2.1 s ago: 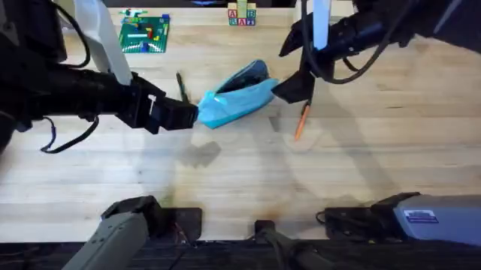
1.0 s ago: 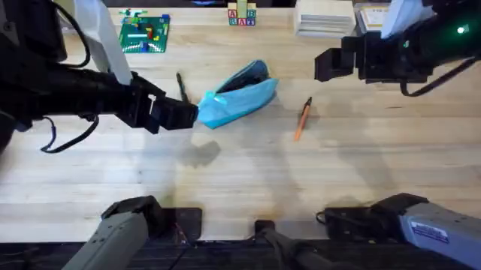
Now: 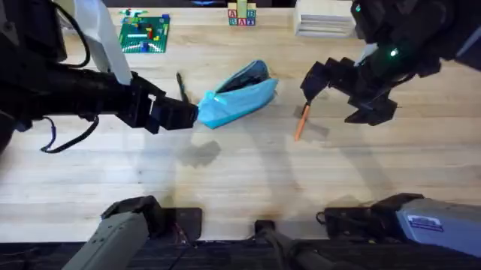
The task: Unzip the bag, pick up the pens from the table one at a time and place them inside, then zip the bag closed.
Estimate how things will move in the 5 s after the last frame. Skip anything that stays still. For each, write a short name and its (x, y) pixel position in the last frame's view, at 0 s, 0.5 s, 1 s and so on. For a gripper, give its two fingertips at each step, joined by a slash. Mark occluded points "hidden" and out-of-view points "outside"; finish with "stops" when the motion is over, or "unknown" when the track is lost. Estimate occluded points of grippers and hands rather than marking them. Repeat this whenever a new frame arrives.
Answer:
orange pen: (303, 119) (303, 119) (303, 119) (303, 119) (303, 119) (306, 120) (310, 119) (308, 115) (308, 87) (310, 53) (305, 51)
robot's right gripper: (314, 98)/(349, 116) (307, 108)/(339, 126) (299, 107)/(332, 121) (298, 114)/(330, 129) (300, 117)/(325, 129) (305, 118)/(317, 124) (310, 118)/(311, 118) (310, 117)/(310, 117) (306, 70)/(306, 70) (310, 53)/(310, 53) (306, 52)/(307, 52)

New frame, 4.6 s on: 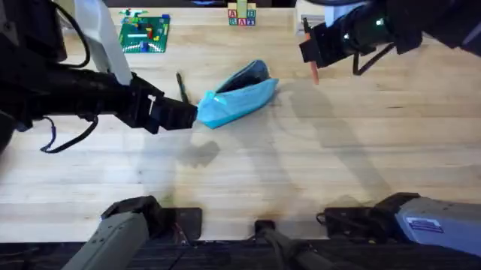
orange pen: (310, 51) (304, 52) (289, 58) (271, 56) (259, 65) (249, 73) (251, 75) (251, 82) (248, 89) (246, 93) (244, 94)
robot's right gripper: (310, 51)/(311, 51) (304, 53)/(304, 53) (285, 62)/(285, 62) (268, 60)/(268, 60) (254, 70)/(254, 69) (243, 76)/(243, 76) (246, 77)/(246, 77) (247, 86)/(247, 86) (244, 91)/(243, 90) (249, 106)/(235, 74) (253, 97)/(245, 62)

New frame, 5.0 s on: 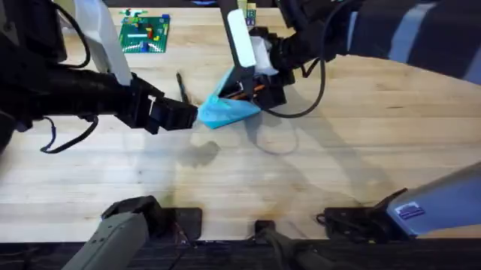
robot's left gripper: (165, 94)/(196, 109) (165, 94)/(196, 109) (165, 94)/(196, 109) (166, 101)/(197, 115) (165, 102)/(197, 111) (138, 109)/(175, 100) (129, 106)/(166, 92) (146, 92)/(182, 80) (157, 93)/(188, 81) (162, 98)/(191, 87) (166, 95)/(196, 85)
robot's right gripper: (253, 98)/(244, 64) (261, 88)/(262, 47) (280, 96)/(293, 53) (299, 113)/(323, 75) (325, 120)/(359, 84) (338, 130)/(373, 92) (339, 134)/(375, 97) stops

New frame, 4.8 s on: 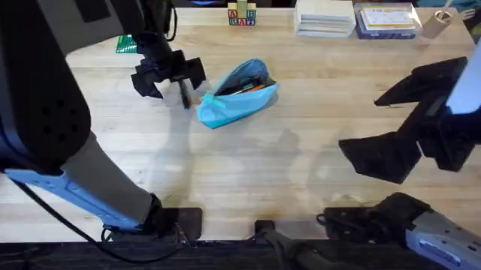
black pen: (183, 91) (182, 91) (181, 91) (179, 86) (174, 73) (171, 58) (167, 42) (188, 33) (214, 38) (229, 50) (239, 63)
robot's left gripper: (163, 96)/(193, 86) (166, 96)/(195, 87) (180, 91)/(183, 90) (180, 91)/(181, 91) (178, 83)/(178, 83) (157, 38)/(157, 38) (155, 33)/(155, 33) (191, 31)/(191, 31) (218, 38)/(218, 38) (235, 49)/(235, 49) (246, 68)/(246, 68)

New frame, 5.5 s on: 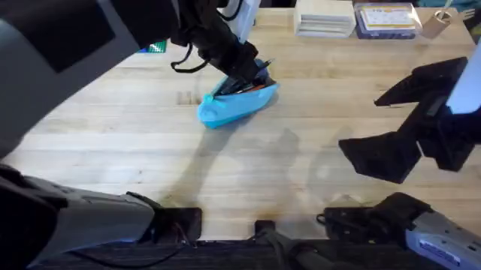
black pen: (249, 76) (247, 80) (247, 83) stops
robot's left gripper: (249, 75)/(249, 75) (245, 78)/(245, 78) (244, 84)/(244, 84) (239, 81)/(248, 87) (231, 75)/(258, 93) (231, 71)/(259, 89) (221, 36)/(256, 60) (190, 37)/(232, 64) (140, 41)/(191, 62) (119, 57)/(172, 72) (116, 65)/(165, 75)
robot's right gripper: (341, 137)/(376, 100) (341, 137)/(376, 100) (341, 137)/(376, 100) (341, 137)/(376, 100) (341, 137)/(376, 100) (341, 137)/(376, 100) (341, 137)/(376, 100) (341, 137)/(376, 100) (339, 132)/(374, 95) (333, 114)/(371, 76) (332, 112)/(370, 74)

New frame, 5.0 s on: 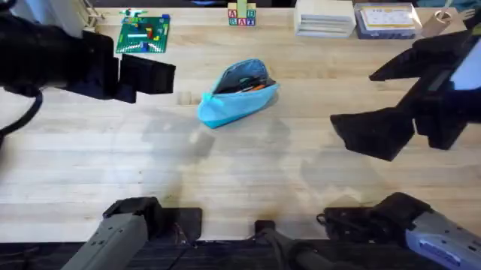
robot's left gripper: (116, 65)/(165, 75) (120, 79)/(161, 85) (117, 75)/(157, 80) (118, 74)/(157, 80) (121, 71)/(159, 92) (125, 75)/(161, 100) (149, 82)/(172, 115) (140, 89)/(160, 125) stops
robot's right gripper: (332, 112)/(370, 74) (332, 112)/(370, 74) (332, 112)/(370, 74) (332, 112)/(370, 74) (318, 108)/(353, 74) (301, 90)/(336, 56) (274, 100)/(304, 68) (243, 95)/(271, 60) (210, 92)/(240, 61) (203, 94)/(234, 64) (197, 101)/(227, 68)

